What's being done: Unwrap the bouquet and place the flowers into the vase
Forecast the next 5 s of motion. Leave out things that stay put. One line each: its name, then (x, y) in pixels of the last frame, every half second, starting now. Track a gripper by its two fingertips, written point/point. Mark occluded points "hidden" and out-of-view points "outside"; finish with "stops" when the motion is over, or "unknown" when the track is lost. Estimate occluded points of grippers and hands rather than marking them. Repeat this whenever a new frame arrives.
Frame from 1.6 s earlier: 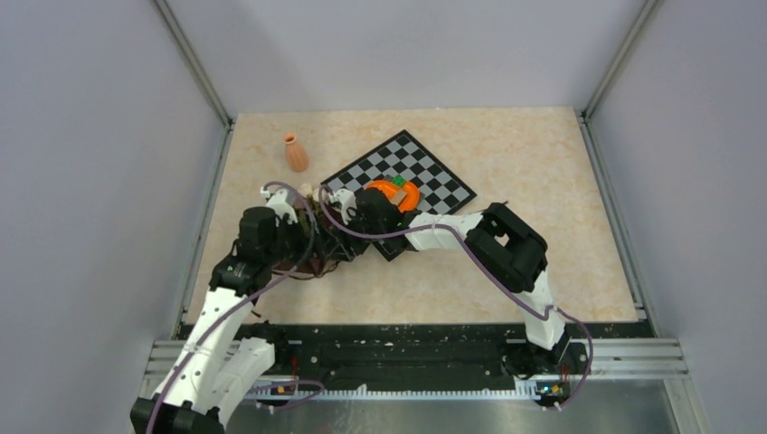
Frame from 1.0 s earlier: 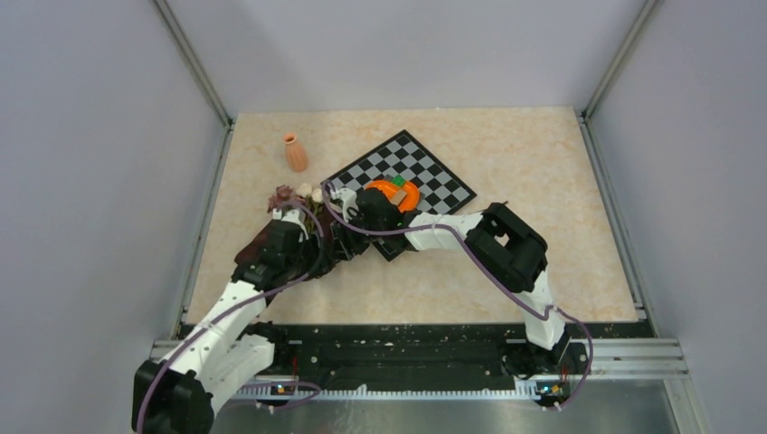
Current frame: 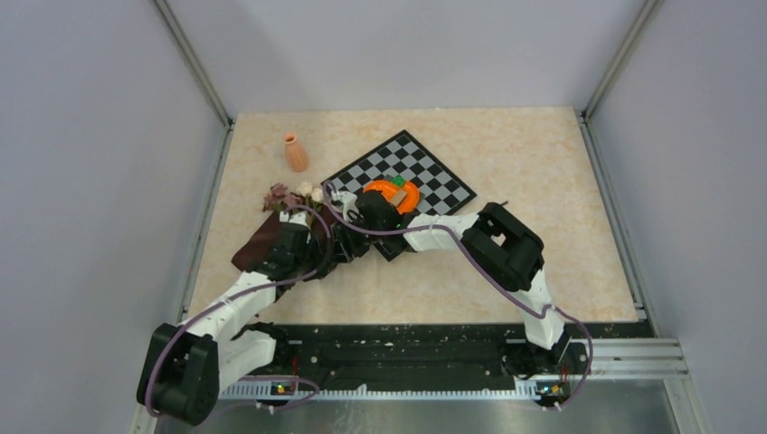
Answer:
robot's left gripper: (324, 268)/(331, 266) (327, 269)/(331, 268) (330, 270)/(331, 270) (334, 268)/(334, 268) (327, 268)/(327, 268) (312, 258)/(312, 258) (320, 251)/(340, 247) (334, 259)/(357, 257) (340, 265)/(352, 264) (339, 265)/(344, 264) (336, 265)/(336, 265)
robot's right gripper: (329, 262)/(337, 255) (330, 265)/(337, 260) (330, 265)/(335, 261) (332, 261)/(332, 260) (340, 254)/(340, 253) (355, 235)/(355, 235) (354, 244)/(355, 244) (353, 248)/(353, 248) (350, 245)/(350, 245) (349, 246)/(349, 246) (358, 235)/(358, 235)

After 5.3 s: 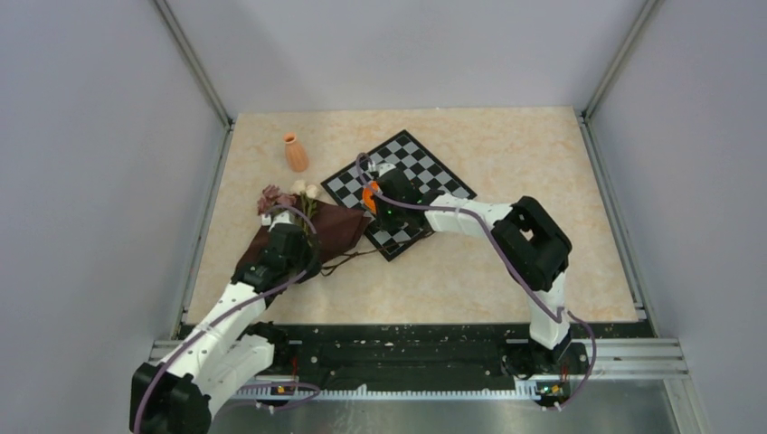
thin brown ribbon: (398, 243) (395, 245) (395, 245) (395, 246) (395, 246) (391, 239) (386, 232) (393, 225) (420, 219) (438, 214) (438, 214)
robot's left gripper: (320, 266)/(320, 266) (316, 264)/(316, 264) (320, 263)/(320, 263) (324, 256)/(324, 256) (325, 240)/(325, 240) (298, 240)/(298, 240) (284, 227)/(284, 227) (272, 219)/(272, 219) (267, 216)/(267, 216) (248, 227)/(248, 227) (290, 234)/(320, 226)
robot's right gripper: (377, 224)/(377, 224) (378, 244)/(390, 234) (339, 267)/(354, 250) (343, 260)/(362, 245) (351, 247)/(374, 234) (359, 232)/(384, 223) (370, 217)/(397, 209) (406, 201)/(436, 194) (424, 187)/(454, 182) (457, 185)/(486, 184) (435, 203)/(461, 198)

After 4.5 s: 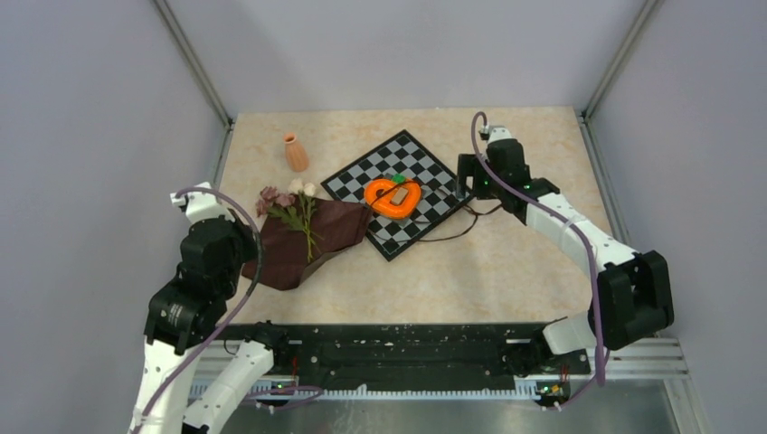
robot's left gripper: (250, 227)/(250, 227) (291, 234)/(322, 226) (302, 257)/(331, 243) (323, 272)/(349, 258) (334, 283)/(358, 271) (329, 270)/(355, 258) (292, 246)/(316, 226) (274, 259)/(291, 233) (275, 267)/(290, 240) (274, 270)/(290, 243) (286, 240)/(308, 220)
robot's right gripper: (456, 186)/(485, 184) (433, 205)/(459, 199) (400, 218)/(421, 209) (394, 223)/(413, 214) (383, 233)/(400, 224) (373, 233)/(390, 225) (360, 224)/(375, 217) (363, 227)/(375, 223) (364, 222)/(369, 220) (363, 222)/(370, 219) (359, 215)/(377, 208)

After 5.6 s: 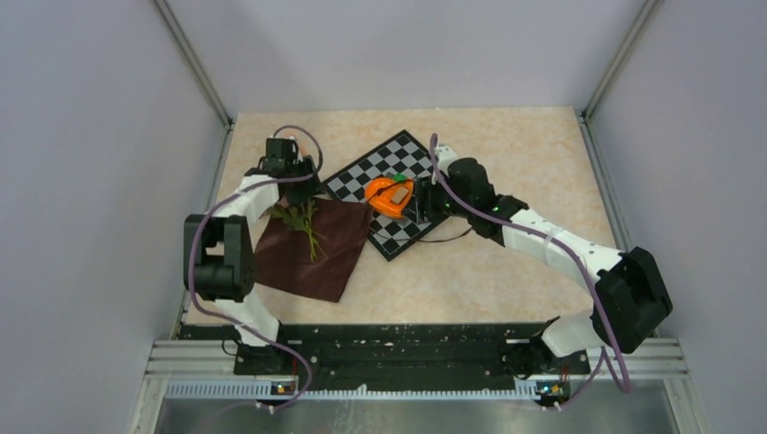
cream rose: (309, 218) (309, 218) (312, 217) (317, 215) (325, 210) (307, 155) (275, 114) (270, 106) (274, 107) (279, 108) (287, 119)
robot's left gripper: (308, 197)/(323, 191) (309, 207)/(319, 205) (311, 207)/(315, 206) (318, 205)/(318, 205) (330, 204)/(330, 204) (310, 138)/(310, 138) (264, 95)/(264, 95) (261, 85)/(261, 85) (266, 85)/(266, 85) (275, 92)/(275, 92) (283, 107)/(283, 107)
robot's right gripper: (402, 212)/(417, 207) (401, 213)/(415, 208) (401, 213)/(415, 209) (403, 213)/(417, 209) (405, 212)/(419, 207) (417, 205)/(433, 201) (439, 215)/(455, 211) (439, 208)/(456, 205) stops

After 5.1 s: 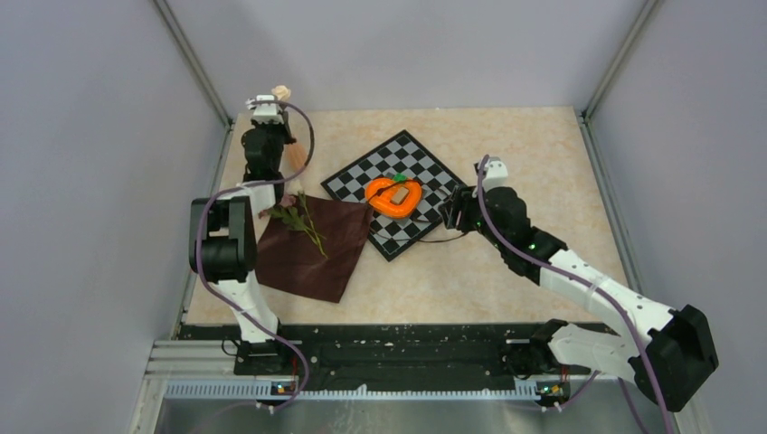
robot's left gripper: (285, 112)/(285, 112) (285, 120)/(286, 120) (280, 124)/(291, 124) (266, 141)/(298, 137) (253, 144)/(283, 130) (291, 193)/(318, 178) (303, 209)/(329, 196) (304, 203)/(321, 195) (300, 203)/(313, 197) (300, 206)/(309, 202) (301, 204)/(305, 202)

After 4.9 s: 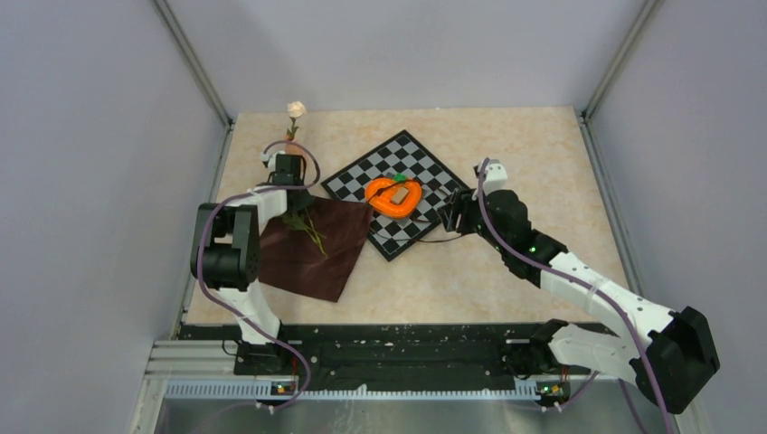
cream rose: (307, 216) (310, 213) (310, 206) (294, 174) (273, 136) (253, 98) (262, 94) (272, 101) (279, 114) (284, 123) (286, 130)
robot's left gripper: (301, 204)/(305, 202) (305, 202)/(305, 202) (308, 194)/(308, 194) (292, 162)/(292, 162) (249, 107)/(249, 107) (248, 80)/(248, 80) (257, 76)/(257, 76) (271, 80)/(271, 80) (278, 104)/(278, 104) (282, 113)/(282, 113) (281, 116)/(286, 115)

